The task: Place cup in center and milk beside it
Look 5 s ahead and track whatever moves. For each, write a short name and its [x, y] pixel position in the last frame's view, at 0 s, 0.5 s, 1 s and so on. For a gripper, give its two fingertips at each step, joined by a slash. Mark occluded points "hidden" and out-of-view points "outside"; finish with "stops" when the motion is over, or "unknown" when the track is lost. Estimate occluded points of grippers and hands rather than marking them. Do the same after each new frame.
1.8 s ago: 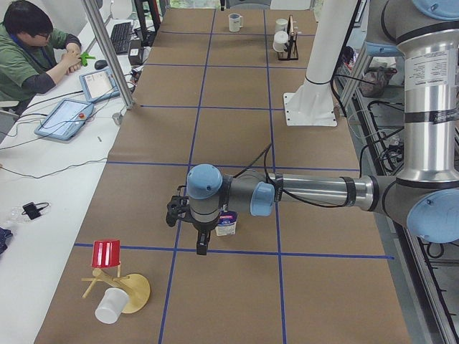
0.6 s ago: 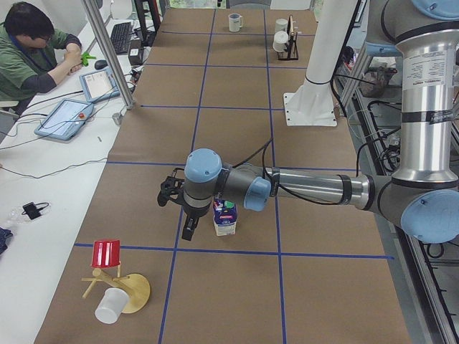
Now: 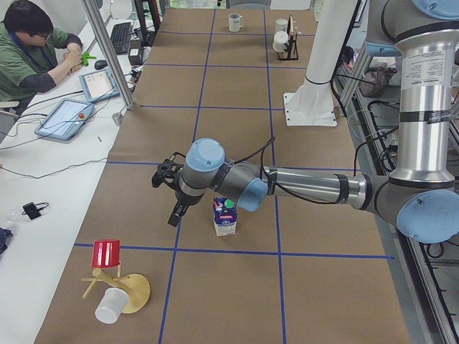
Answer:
white mug with handle: [235, 23] [235, 23] [235, 23] [231, 23] [224, 23] [216, 24] [211, 35] [210, 60] [219, 78] [231, 94] [233, 99]
left gripper: [172, 225]/[174, 221] [172, 223]/[174, 219] [172, 221]/[174, 217] [172, 221]/[174, 216] [172, 222]/[174, 217] [172, 223]/[174, 219] [174, 225]/[176, 221] [177, 228]/[179, 224] [179, 230]/[181, 226] stops
right gripper: outside outside outside [231, 21]/[231, 18] [225, 21]/[225, 18] [219, 21]/[218, 17] [214, 32]/[214, 28] [211, 57]/[211, 53] [219, 76]/[219, 72] [230, 93]/[230, 89] [227, 96]/[227, 92]

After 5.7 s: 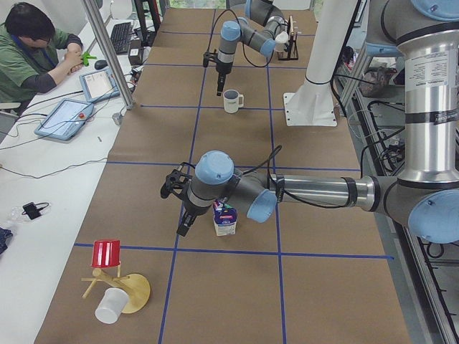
blue and white milk carton: [225, 216] [225, 216] [225, 216] [225, 216] [225, 216] [225, 216] [225, 216] [225, 216] [225, 216] [223, 211] [219, 195]
left gripper: [181, 235]/[183, 230] [180, 232]/[182, 227] [180, 229]/[182, 225] [187, 226]/[189, 221] [194, 222]/[196, 218] [203, 221]/[205, 215] [215, 221]/[216, 212] [226, 221]/[227, 208] [226, 215]/[227, 206] [224, 205]/[225, 199] [219, 189]/[220, 183]
right gripper: [219, 96]/[219, 92] [206, 66]/[206, 62] [193, 37]/[193, 34] outside outside outside outside outside outside outside outside

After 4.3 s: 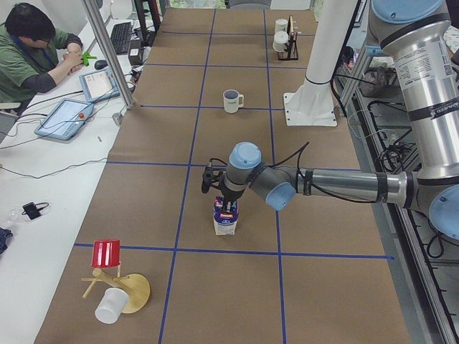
blue and white milk carton: [225, 216] [220, 200] [215, 184] [211, 154] [213, 123] [223, 112] [229, 105] stops
left gripper: [226, 211]/[227, 204] [221, 195]/[221, 189] [216, 179]/[216, 173] [211, 148]/[212, 142] [212, 114]/[213, 109] [222, 102]/[222, 98] [228, 95]/[228, 91] [229, 95]/[229, 90] [226, 97]/[227, 91] [208, 106]/[209, 101] [198, 139]/[201, 134]

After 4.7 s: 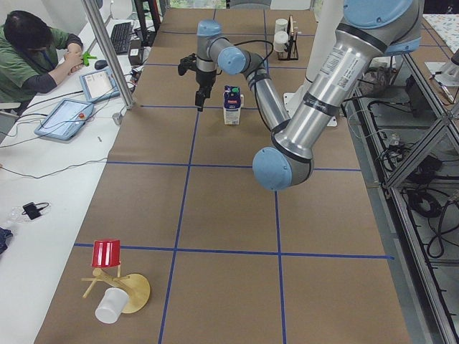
left gripper: [199, 111]/[201, 106] [197, 164]/[200, 159] [195, 216]/[200, 211] [192, 268]/[199, 264] stops

